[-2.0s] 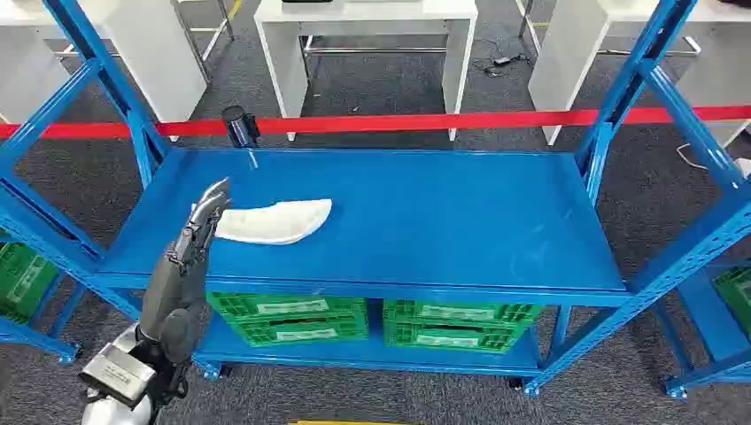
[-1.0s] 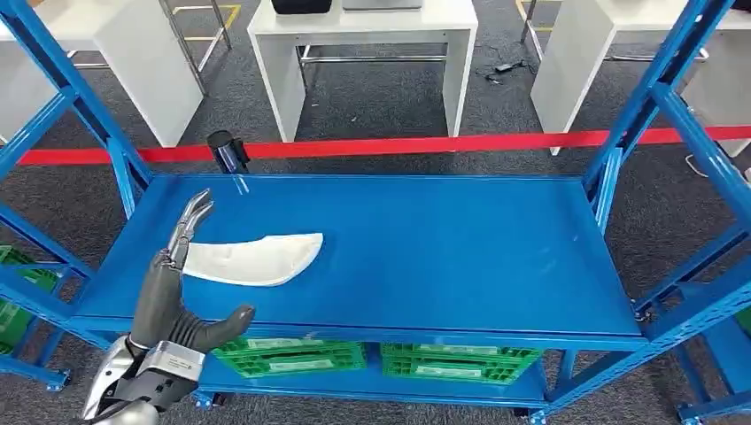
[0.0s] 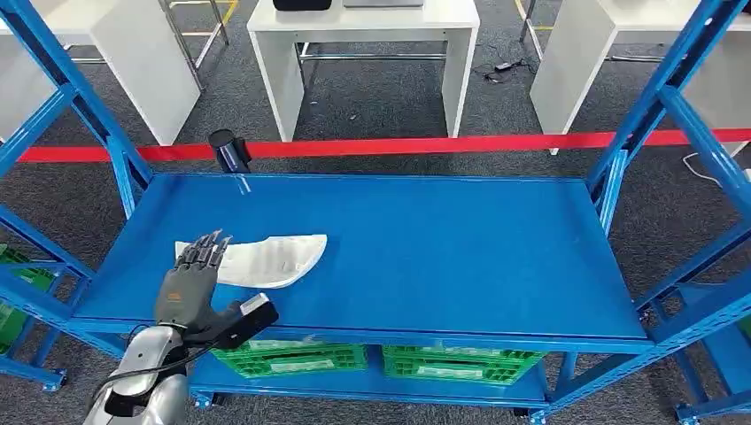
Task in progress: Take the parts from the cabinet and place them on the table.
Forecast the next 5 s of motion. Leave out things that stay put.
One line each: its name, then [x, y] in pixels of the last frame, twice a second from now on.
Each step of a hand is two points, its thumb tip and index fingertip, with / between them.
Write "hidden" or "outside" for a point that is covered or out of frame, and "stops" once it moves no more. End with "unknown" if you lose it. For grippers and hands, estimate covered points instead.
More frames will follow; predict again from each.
white plastic mirror cover: [255, 259] [255, 259] [255, 259] [249, 250] [266, 224] [245, 254] [252, 270] [248, 298] [257, 296] [270, 280] [283, 258]
left robot hand: [238, 305]/[231, 237] [248, 298]/[243, 237] [261, 292]/[265, 237] [256, 281]/[258, 263] [262, 261]/[252, 238] [266, 312]/[241, 261] [276, 332]/[244, 279] [272, 356]/[238, 306] [281, 351]/[247, 304] [292, 338]/[262, 288] [304, 320]/[276, 265]

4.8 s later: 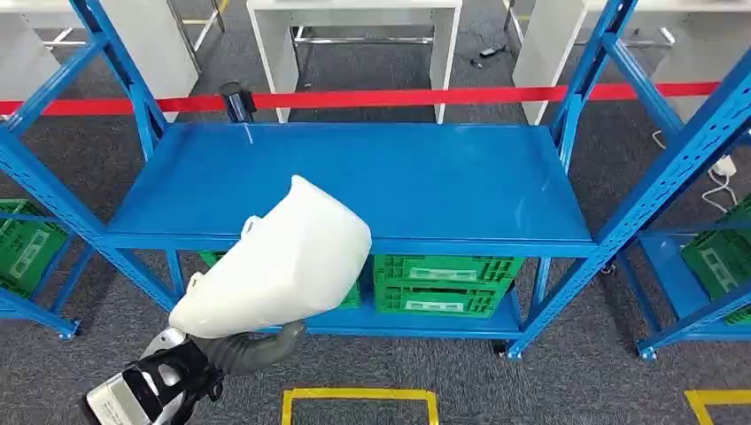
white plastic mirror cover: [278, 263] [291, 251] [301, 248] [309, 247] [317, 247] [329, 252] [323, 256] [318, 257] [320, 260] [319, 264] [318, 267]
left robot hand: [298, 324]/[271, 270] [312, 313]/[283, 257] [318, 314]/[292, 253] [323, 314]/[300, 252] [327, 312]/[307, 253] [339, 312]/[317, 257] [337, 313]/[311, 261] [331, 314]/[306, 261] [331, 316]/[306, 263] stops

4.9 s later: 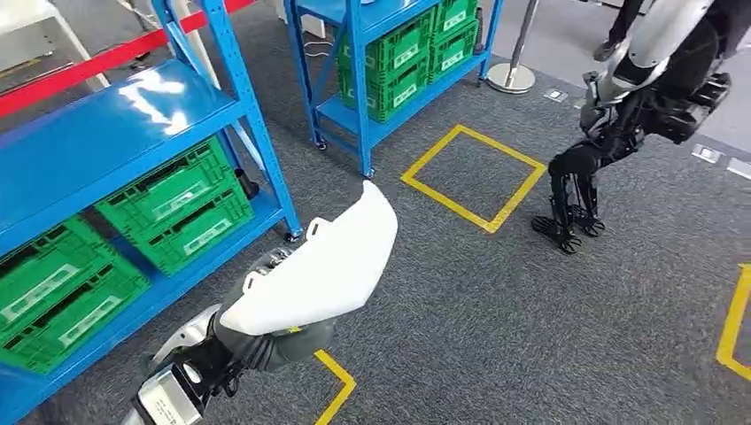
white plastic mirror cover: [318, 268] [320, 266] [320, 258] [323, 261] [325, 273] [323, 285] [320, 297] [321, 309] [321, 317] [323, 319] [326, 322]
left robot hand: [331, 322]/[302, 267] [334, 319]/[304, 266] [335, 314]/[303, 258] [337, 317]/[307, 259] [337, 325]/[311, 266] [333, 332]/[313, 274] [329, 340]/[314, 281] [329, 350]/[319, 290] [329, 357]/[322, 295] [329, 357]/[324, 296] [332, 360]/[327, 298]

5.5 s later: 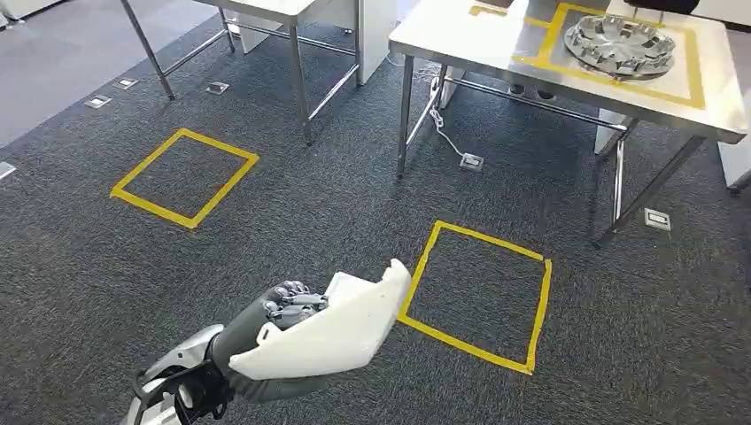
white plastic mirror cover: [329, 328] [336, 327] [337, 326] [341, 324] [346, 324] [346, 327] [345, 325] [345, 321] stops

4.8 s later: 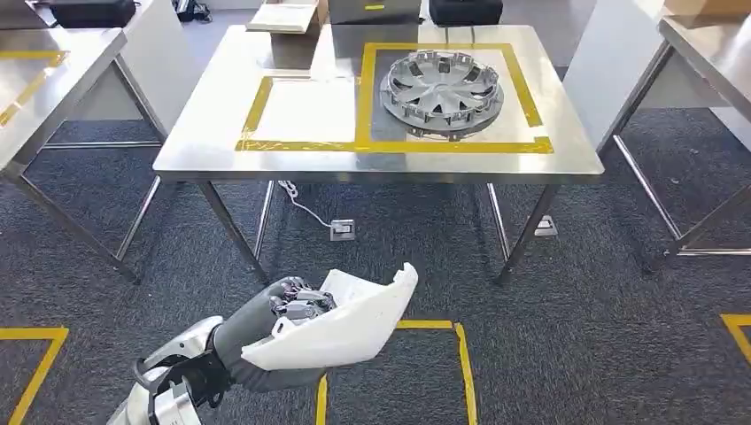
white plastic mirror cover: [337, 322] [346, 318] [350, 319] [352, 323] [353, 325] [350, 323] [342, 326] [332, 334] [328, 302] [308, 260] [286, 247]
left robot hand: [334, 359]/[333, 299] [343, 355]/[340, 297] [344, 356]/[344, 298] [344, 359]/[346, 301] [344, 361]/[348, 304] [342, 358]/[347, 302] [335, 360]/[341, 307] [324, 365]/[334, 315] [311, 341]/[328, 306] [298, 296]/[313, 273] [290, 276]/[296, 258]

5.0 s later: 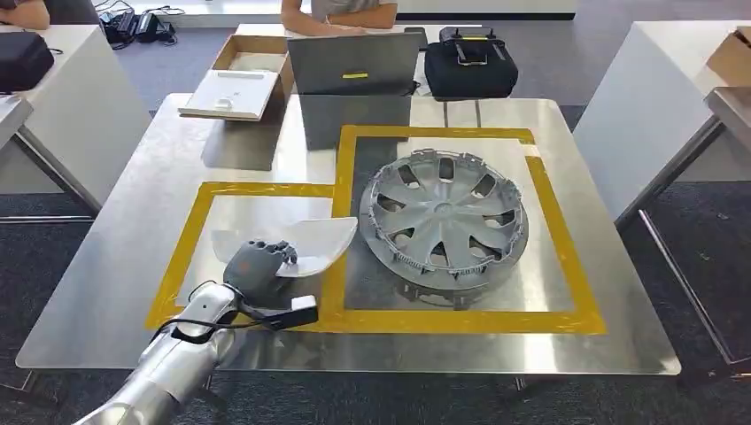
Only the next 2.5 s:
white plastic mirror cover: [286, 247] [280, 242] [269, 238] [275, 243] [280, 247] [284, 250]
left robot hand: [290, 276]/[296, 258] [284, 272]/[290, 254] [282, 271]/[287, 228] [242, 278]/[272, 221] [203, 284]/[256, 213] [180, 288]/[246, 209]

